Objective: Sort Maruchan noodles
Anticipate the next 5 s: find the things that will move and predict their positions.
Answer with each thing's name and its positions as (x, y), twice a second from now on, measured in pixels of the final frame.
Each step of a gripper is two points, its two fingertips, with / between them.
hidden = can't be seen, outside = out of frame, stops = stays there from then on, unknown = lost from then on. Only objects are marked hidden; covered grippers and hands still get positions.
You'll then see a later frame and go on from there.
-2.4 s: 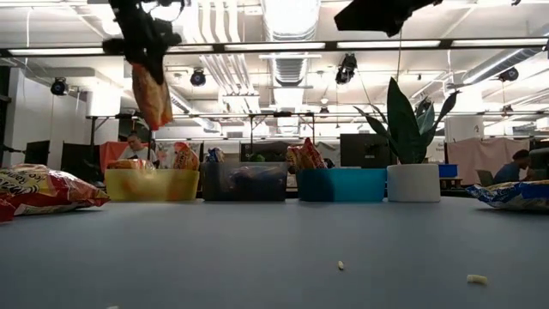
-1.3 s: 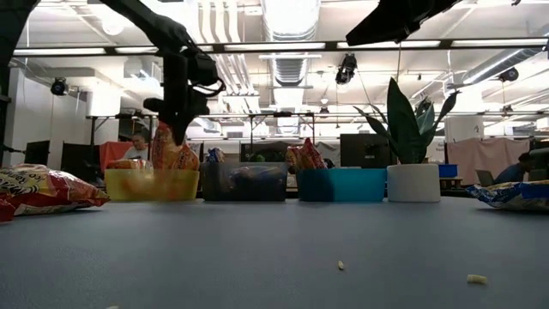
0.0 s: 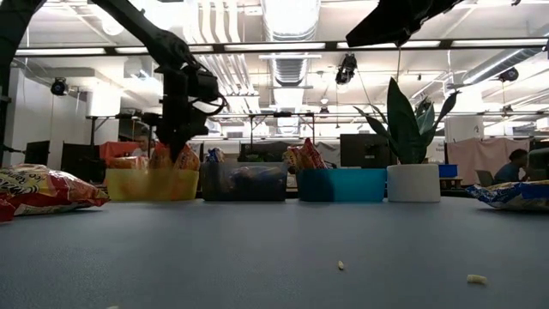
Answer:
robot's left gripper: (170, 160)/(174, 161) (171, 143)/(175, 144) (171, 138)/(180, 142) (175, 151)/(178, 152) (177, 141)/(184, 144) (197, 96)/(204, 97) (216, 82)/(216, 76) (216, 87)/(215, 81) (219, 88)/(219, 82) (220, 87)/(220, 80) (226, 75)/(227, 67)
robot's right gripper: (345, 41)/(346, 45) (345, 41)/(346, 45) (345, 41)/(346, 45) (346, 42)/(346, 46) (346, 42)/(346, 46) (348, 46)/(348, 49) (356, 63)/(356, 67) (365, 102)/(366, 107) (357, 96)/(358, 103) (359, 97)/(360, 105) (367, 113)/(370, 123)

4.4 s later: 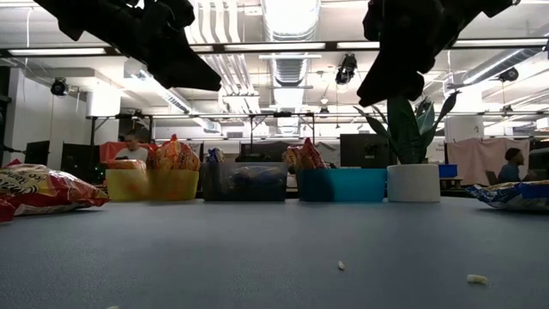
blue ramen packet: (523, 196) (523, 196) (523, 196) (523, 196) (489, 196) (347, 195) (273, 196) stops
robot's left gripper: (219, 88)/(219, 81) (226, 75)/(227, 68) (231, 77)/(232, 70) (234, 83)/(235, 77) (235, 79)/(237, 72) (237, 74)/(239, 67) (232, 130)/(231, 122) (246, 190)/(246, 188) (240, 212)/(241, 212) stops
robot's right gripper: (359, 97)/(360, 105) (360, 102)/(362, 111) (496, 164)/(502, 161) (529, 182)/(535, 176) (523, 192)/(528, 187) (295, 54)/(298, 63) (317, 71)/(318, 75) (346, 157)/(353, 164) (321, 157)/(340, 177) (294, 171)/(313, 196) (287, 171)/(302, 193)

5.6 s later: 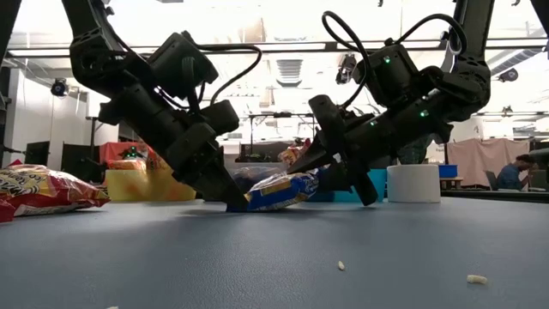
blue ramen packet: (274, 192) (272, 183) (272, 168) (276, 168) (288, 187) (293, 195) (293, 195) (293, 195) (280, 197) stops
robot's left gripper: (243, 208)/(244, 207) (236, 180)/(236, 177) (232, 66)/(232, 61) (189, 33)/(197, 32) (213, 61)/(209, 60) (239, 109)/(236, 113) (255, 140)/(253, 142) (283, 168)/(283, 171) (269, 179)/(266, 182) (232, 164)/(227, 164) (239, 201)/(234, 202)
robot's right gripper: (290, 175)/(298, 187) (289, 164)/(296, 175) (285, 133)/(292, 145) (262, 92)/(269, 99) (288, 123)/(289, 124) (304, 182)/(304, 182) (291, 160)/(291, 160) (337, 173)/(337, 173) (336, 172)/(336, 172) (319, 158)/(322, 161) (315, 156)/(335, 171)

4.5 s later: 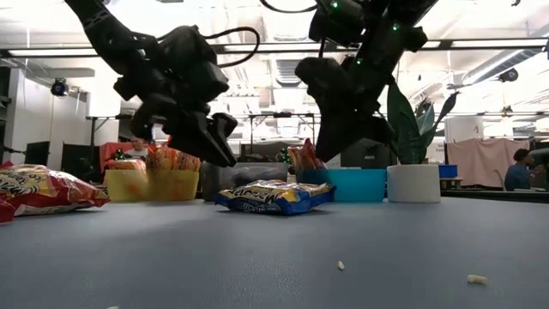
blue ramen packet: (275, 197) (276, 197) (275, 196) (275, 196) (273, 183) (271, 181) (263, 155) (253, 130) (246, 133) (238, 139) (232, 155)
robot's left gripper: (232, 164)/(227, 164) (239, 201)/(234, 202) (235, 211)/(230, 211) (235, 211)/(231, 211) (239, 209)/(234, 209) (240, 206)/(236, 206) (234, 174)/(230, 173) (220, 64)/(216, 60) (204, 47)/(204, 45) (180, 19)/(179, 17) (169, 9)/(168, 6)
robot's right gripper: (319, 158)/(322, 161) (315, 156)/(335, 171) (306, 169)/(328, 192) (298, 176)/(319, 200) (274, 167)/(291, 194) (272, 165)/(282, 182) (273, 164)/(280, 176) (256, 112)/(263, 122) (247, 99)/(257, 102) (232, 131)/(242, 131) (227, 141)/(237, 141)

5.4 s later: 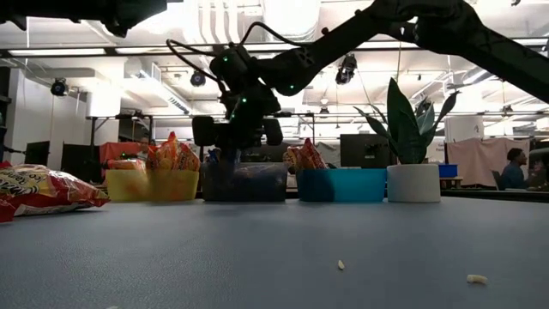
robot's left gripper: (169, 9)/(168, 5) (168, 9)/(168, 6) (169, 10)/(168, 7) (168, 9)/(168, 6) (170, 12)/(169, 9) (187, 40)/(187, 37) (215, 83)/(219, 79) (235, 114)/(243, 114) (247, 132)/(257, 142) (235, 141)/(249, 151) (230, 143)/(244, 151)
robot's right gripper: (223, 149)/(235, 149) (219, 132)/(236, 131) (228, 138)/(233, 138) (228, 140)/(228, 140) (228, 134)/(228, 134) (249, 94)/(249, 94) (309, 89)/(309, 89) (334, 67)/(334, 67) stops

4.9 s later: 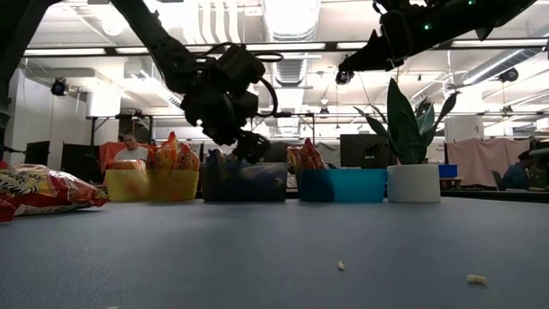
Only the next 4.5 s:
robot's left gripper: (231, 143)/(245, 153) (235, 145)/(237, 146) (227, 138)/(227, 138) (223, 146)/(223, 146) (220, 147)/(220, 147) (212, 129)/(218, 130) (189, 111)/(191, 107) (89, 146)/(100, 148) (71, 178)/(77, 191) (105, 186)/(106, 188)
robot's right gripper: (338, 69)/(338, 69) (338, 69)/(338, 69) (338, 69)/(338, 69) (338, 69)/(338, 69) (338, 69)/(338, 69) (338, 69)/(338, 69) (340, 72)/(340, 72) (339, 70)/(339, 70) (336, 59)/(336, 59) (335, 57)/(335, 57)

